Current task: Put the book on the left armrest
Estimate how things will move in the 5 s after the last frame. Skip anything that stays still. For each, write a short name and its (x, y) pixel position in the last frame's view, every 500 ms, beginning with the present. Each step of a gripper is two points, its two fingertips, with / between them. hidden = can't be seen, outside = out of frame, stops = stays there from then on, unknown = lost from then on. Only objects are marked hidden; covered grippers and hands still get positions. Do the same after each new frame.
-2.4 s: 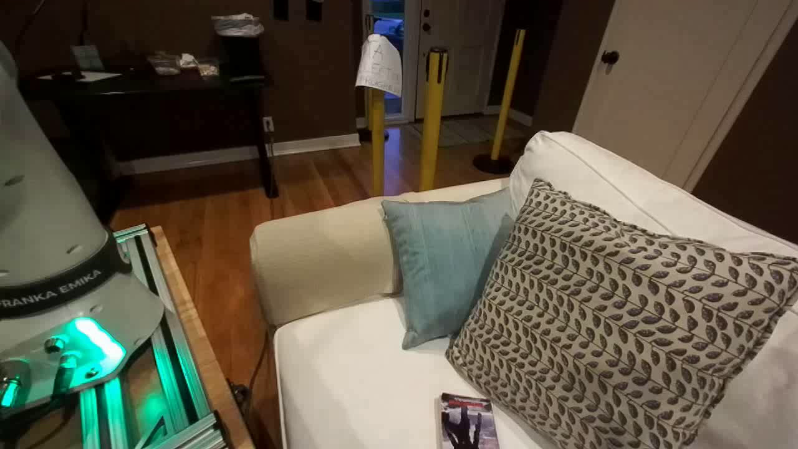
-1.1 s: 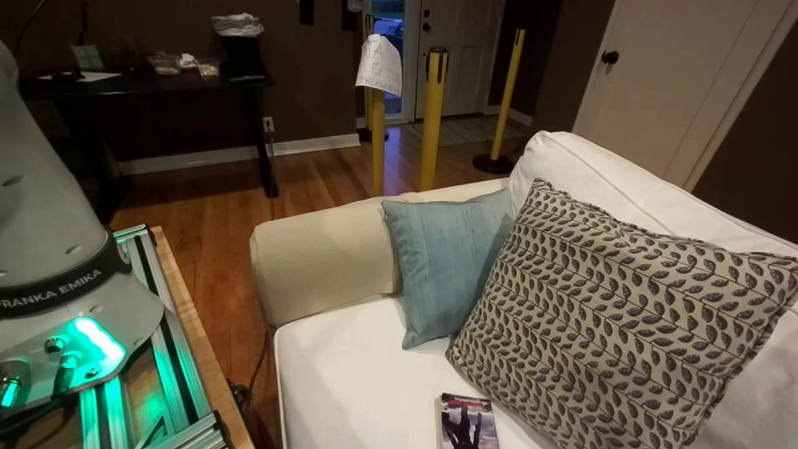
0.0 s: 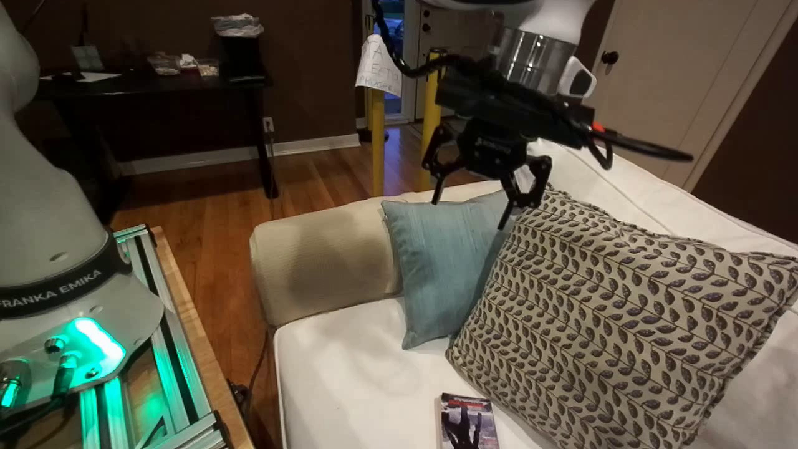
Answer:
gripper: (499, 227)/(438, 204) (506, 250)/(447, 225) (522, 266)/(462, 240) (535, 331)/(482, 304) (535, 424)/(485, 389) outside/(484, 429) outside/(480, 432) outside outside outside outside

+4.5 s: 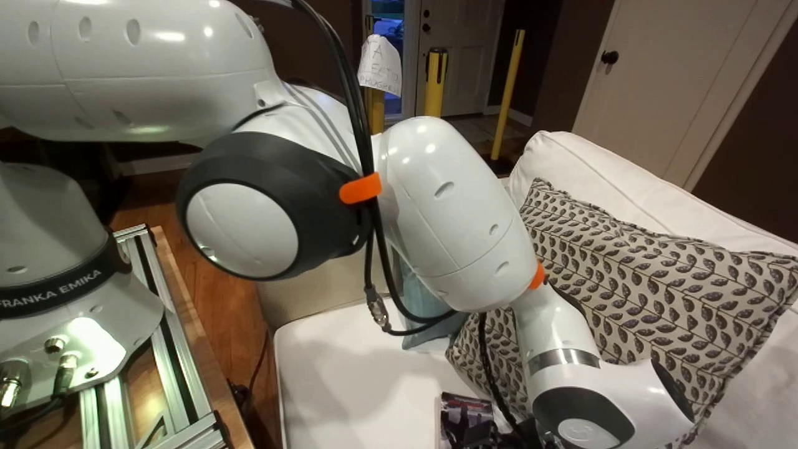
paperback book: (470, 438) (467, 436) (464, 435) (464, 435) (462, 434) (463, 433) (468, 429) (472, 423) (467, 402) (454, 368) (441, 306)
gripper: outside outside outside outside outside outside outside outside/(477, 448) (490, 426)/(474, 421) (478, 373)/(462, 371) (478, 296)/(463, 297)

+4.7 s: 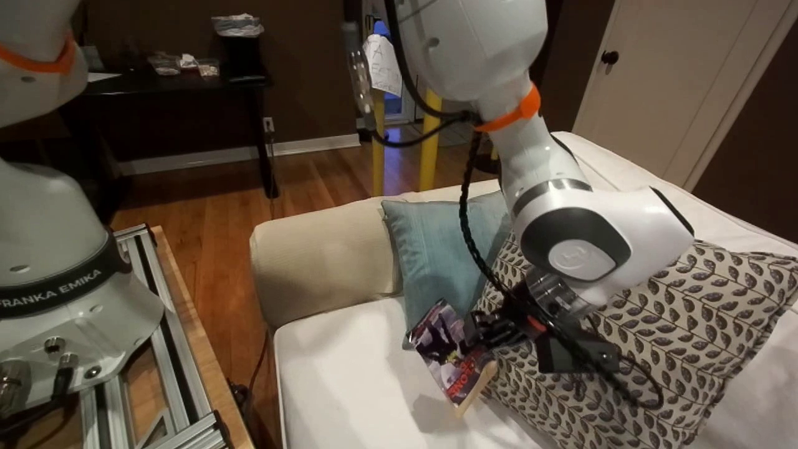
paperback book: (450, 357) (437, 281) (414, 229) (380, 215) (365, 202) (351, 194) (345, 205) (357, 205) (361, 203) (351, 209) (347, 215)
gripper: (478, 353)/(463, 352) (472, 264)/(457, 266) (433, 210)/(421, 212) (404, 200)/(394, 203) (399, 194)/(390, 197) (366, 178)/(362, 179) (359, 190)/(358, 188) (366, 190)/(369, 185) (370, 189)/(373, 185) (359, 195)/(362, 192) (354, 200)/(356, 198)

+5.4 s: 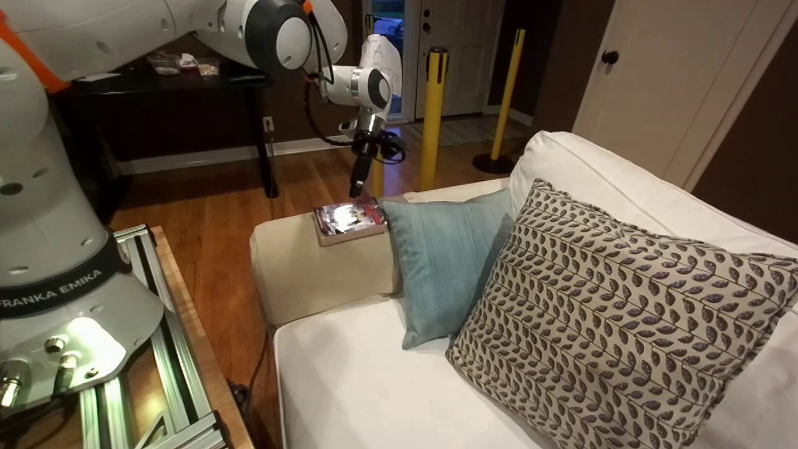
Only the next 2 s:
paperback book: (350, 222) (342, 282) (355, 291) stops
gripper: (355, 197)/(358, 195) (353, 192)/(359, 189) (361, 187)/(369, 185) (376, 158)/(385, 162) (381, 147)/(388, 159)

